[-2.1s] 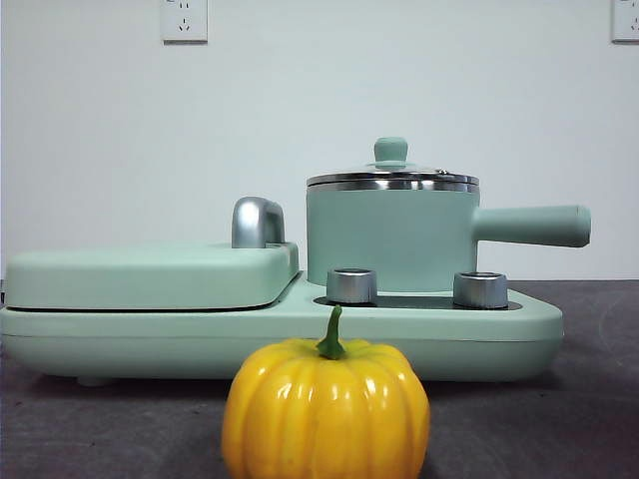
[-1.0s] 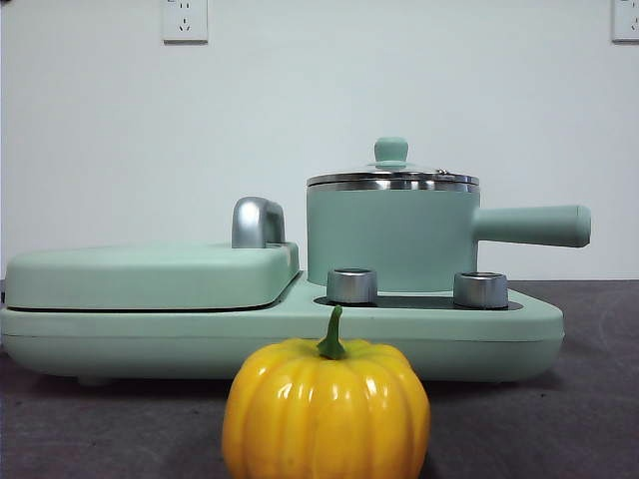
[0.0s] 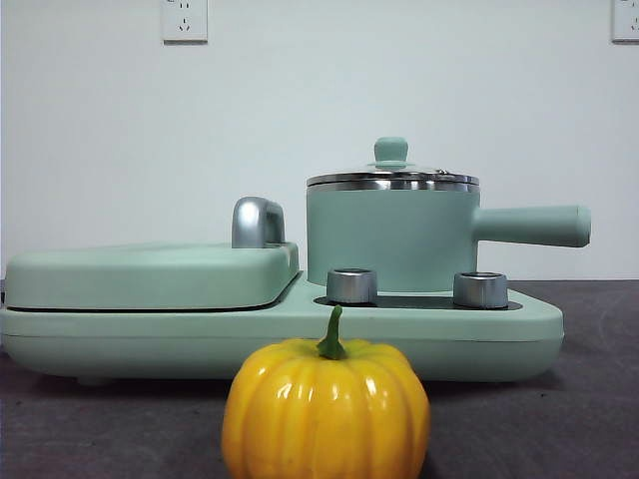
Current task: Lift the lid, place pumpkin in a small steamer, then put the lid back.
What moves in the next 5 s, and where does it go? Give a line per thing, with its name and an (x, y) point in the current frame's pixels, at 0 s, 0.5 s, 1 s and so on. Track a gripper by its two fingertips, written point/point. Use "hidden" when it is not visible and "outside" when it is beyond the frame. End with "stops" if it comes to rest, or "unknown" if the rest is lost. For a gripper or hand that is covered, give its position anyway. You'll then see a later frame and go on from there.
glass lid with green knob: (392, 169) (392, 169) (392, 169) (392, 169) (392, 169) (392, 169) (392, 169) (392, 166) (388, 149) (348, 92) (252, 63)
left gripper: outside (123, 22)/(174, 0) (244, 60)/(301, 12) (337, 114)/(397, 73) (371, 148)/(432, 121) (379, 159)/(431, 140) (379, 161)/(417, 151) (384, 157)/(410, 151) (379, 137)/(406, 130) (336, 73)/(366, 65) (243, 43)/(273, 38)

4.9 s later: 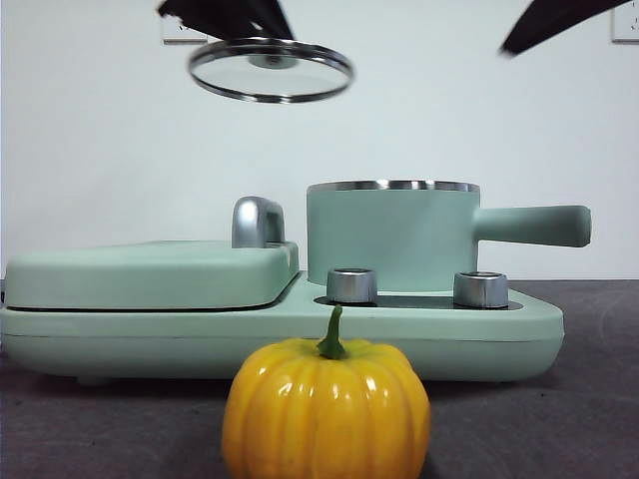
glass lid with green knob: (272, 66) (196, 60) (168, 66) stops
small yellow pumpkin: (326, 411) (326, 411) (326, 411) (324, 394) (322, 261) (375, 127) hidden hidden hidden hidden hidden
left gripper: (262, 46)/(293, 41) (190, 40)/(219, 36) (163, 48)/(191, 44) stops
right gripper: (434, 0)/(506, 51) (312, 159)/(419, 215) (237, 341)/(380, 341) (240, 447)/(387, 403) (254, 288)/(381, 269) (334, 142)/(411, 143) (346, 206)/(415, 198) (346, 249)/(415, 239) (343, 255)/(418, 245) (340, 263)/(426, 251) (347, 210)/(433, 203)

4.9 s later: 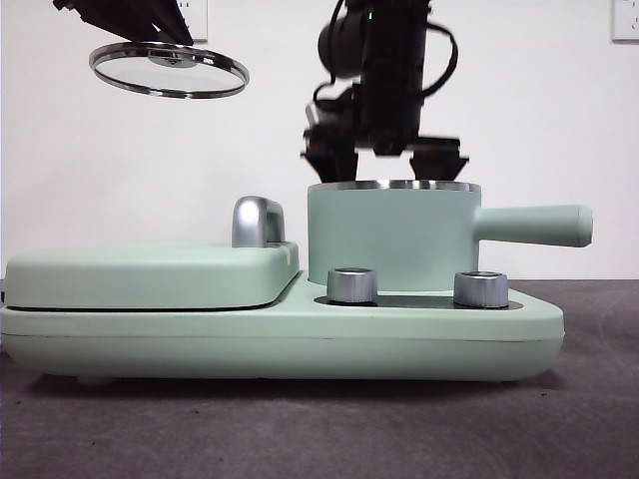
glass lid with green knob: (169, 66) (179, 66) (244, 61) (325, 85) (387, 141) (393, 163) (394, 164) stops
left gripper: (163, 48)/(191, 44) (172, 46)/(202, 42) (233, 37)/(265, 31) (313, 62)/(344, 55) (376, 127)/(404, 119) (383, 159)/(411, 151) (384, 160)/(412, 152) (384, 162)/(412, 154) (385, 163)/(412, 155) (355, 144)/(406, 125) (295, 58)/(359, 5)
right gripper: (337, 239)/(424, 231) (411, 0)/(494, 13) outside outside outside outside outside outside outside outside outside

